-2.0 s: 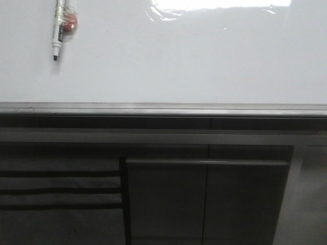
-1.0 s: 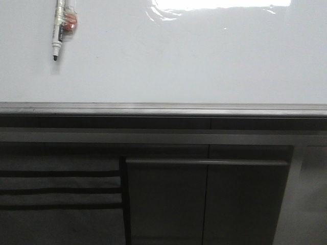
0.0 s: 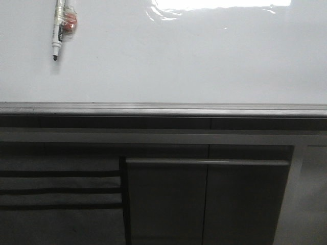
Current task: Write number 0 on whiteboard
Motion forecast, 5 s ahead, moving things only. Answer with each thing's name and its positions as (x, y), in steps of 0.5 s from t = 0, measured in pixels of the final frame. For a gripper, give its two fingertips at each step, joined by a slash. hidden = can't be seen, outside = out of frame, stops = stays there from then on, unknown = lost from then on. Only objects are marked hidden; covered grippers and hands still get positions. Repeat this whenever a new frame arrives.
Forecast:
white marker with taped red magnet: (60, 24) (60, 24) (60, 24) (60, 24) (57, 26) (72, 34) (112, 42) (140, 43) (147, 43) (147, 42) (164, 15)
robot's left gripper: outside outside outside (41, 31)/(64, 31) (61, 37)/(70, 38) (41, 34)/(45, 37) (107, 80)/(107, 87) (120, 72)/(120, 79) (124, 69)/(125, 75) (124, 68)/(125, 75) (120, 53)/(125, 79)
robot's right gripper: outside outside outside outside outside outside (261, 7)/(254, 1) (175, 20)/(176, 9) (167, 34)/(169, 23) (169, 24)/(170, 19) (170, 17)/(171, 14)

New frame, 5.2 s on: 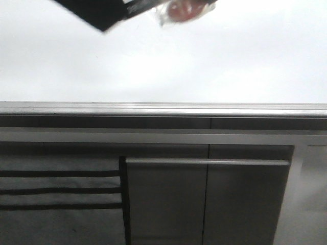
white marker with taped red magnet: (173, 1) hidden (225, 1) (212, 28) (201, 37) (213, 17) (230, 1) (231, 0) (206, 0) (132, 10) (64, 30)
robot's left gripper: outside outside outside outside outside (22, 20)/(29, 39) (160, 20)/(184, 39) (180, 25)/(194, 35) (184, 30)/(189, 34) (86, 17)/(90, 18) (54, 56)/(61, 57)
robot's right gripper: outside outside outside (226, 46)/(232, 48) (201, 21)/(206, 23) outside outside outside outside outside outside

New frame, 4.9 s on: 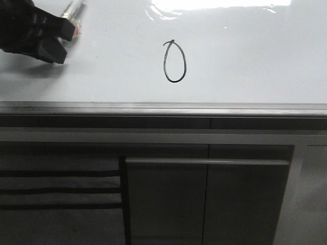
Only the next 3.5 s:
white marker with taped red magnet: (65, 27) (62, 39) stops
robot's left gripper: (58, 54)/(63, 54) (49, 58)/(68, 59) outside outside outside outside stops

